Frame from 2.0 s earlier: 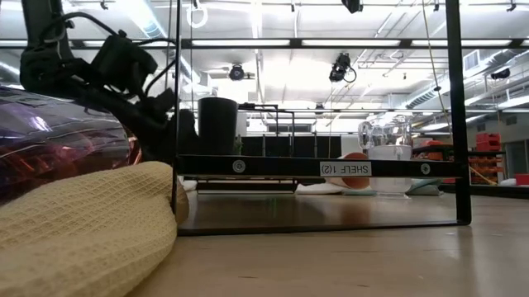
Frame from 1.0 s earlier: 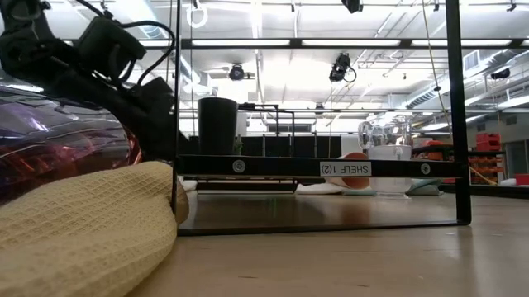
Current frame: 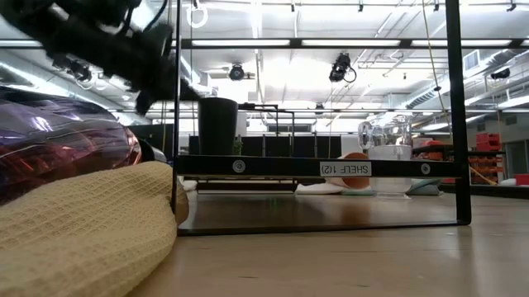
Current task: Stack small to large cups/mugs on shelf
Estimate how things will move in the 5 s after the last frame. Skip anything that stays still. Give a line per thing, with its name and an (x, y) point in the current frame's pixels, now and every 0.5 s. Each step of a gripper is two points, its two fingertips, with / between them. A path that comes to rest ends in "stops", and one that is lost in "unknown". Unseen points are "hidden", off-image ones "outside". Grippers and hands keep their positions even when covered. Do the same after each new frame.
orange faceted cup: (70, 158) (70, 158) (70, 158) (70, 158) (70, 158) (70, 158) (70, 158) (70, 158) (70, 158) (74, 157) (91, 153)
robot's left gripper: (203, 97)/(204, 96) (182, 27)/(182, 27) (146, 2)/outside outside outside (118, 35)/outside (114, 99)/(115, 65) (83, 131)/(84, 94) (93, 117)/(90, 76) (83, 143)/(78, 106) (99, 119)/(99, 117)

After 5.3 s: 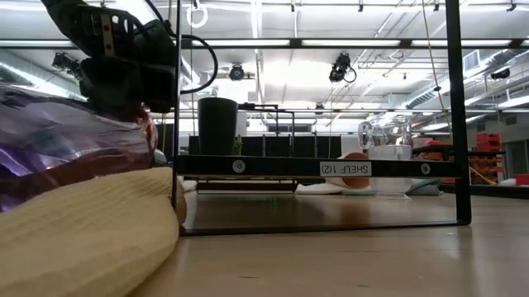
orange faceted cup: (101, 150) (117, 129) (117, 78) (149, 73) (182, 68) (208, 71) (215, 87) (229, 93) (218, 118) (220, 123) (225, 122)
robot's left gripper: (117, 115)/(117, 112) (122, 97)/(122, 95) (118, 45)/(118, 43) (168, 33)/(168, 32) (182, 42)/(182, 41) (213, 39)/(213, 38) (210, 73)/(209, 72) (222, 75)/(222, 75) (213, 98)/(212, 97) (218, 105)/(217, 105) (217, 106)/(217, 106)

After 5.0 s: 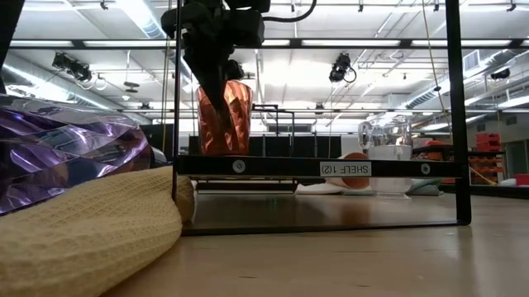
robot's left gripper: (217, 106)/(217, 106) (217, 107)/(216, 106) (221, 107)/(217, 104) (223, 108)/(218, 103) (222, 108)/(215, 100) (223, 95)/(217, 88) (227, 94)/(222, 88) (230, 88)/(226, 81) (202, 55)/(205, 48) (211, 17)/(217, 5) (183, 7)/outside

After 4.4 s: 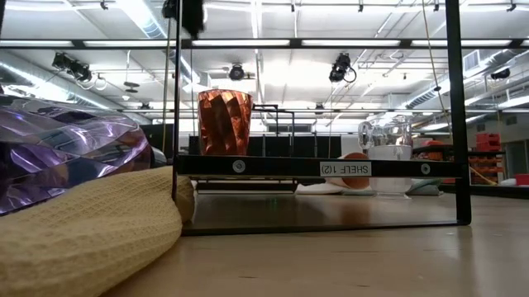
robot's left gripper: (196, 38)/(202, 29) outside (137, 42)/(145, 33) (75, 94)/(90, 91) (54, 106)/(68, 107) (69, 120)/(87, 120) (80, 119)/(88, 117) (85, 121)/(80, 131) (71, 141)/(61, 156) (83, 144)/(76, 161) (84, 147)/(83, 151)

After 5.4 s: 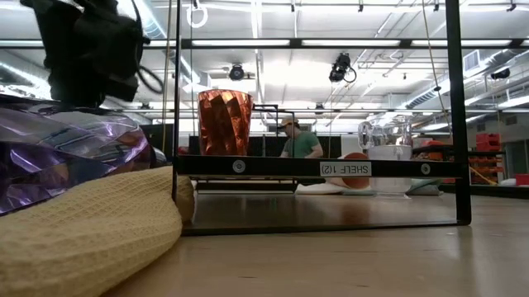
blue mug: (91, 163) hidden hidden hidden hidden (203, 39) (215, 67) (210, 93) (209, 101) (211, 108) (214, 114)
robot's left gripper: (86, 140)/(86, 143) (108, 100)/(108, 101) outside outside (198, 5)/(198, 5) (222, 37)/(221, 37) (231, 64)/(231, 64) (227, 85)/(227, 85) (228, 87)/(228, 87) (228, 102)/(228, 102) (232, 106)/(232, 105)

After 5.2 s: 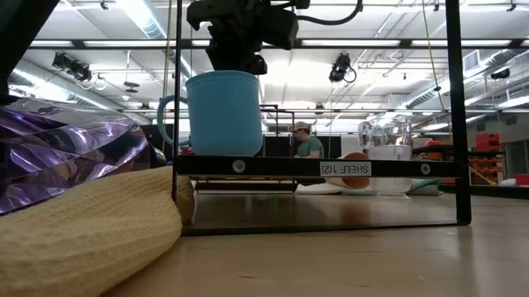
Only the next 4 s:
robot's left gripper: (233, 106)/(232, 106) (239, 107)/(235, 104) (238, 107)/(234, 104) (246, 100)/(240, 94) (281, 37)/(278, 26) outside outside outside outside
robot's right gripper: outside outside outside outside outside outside outside (371, 6)/(371, 7) (384, 10)/(384, 12)

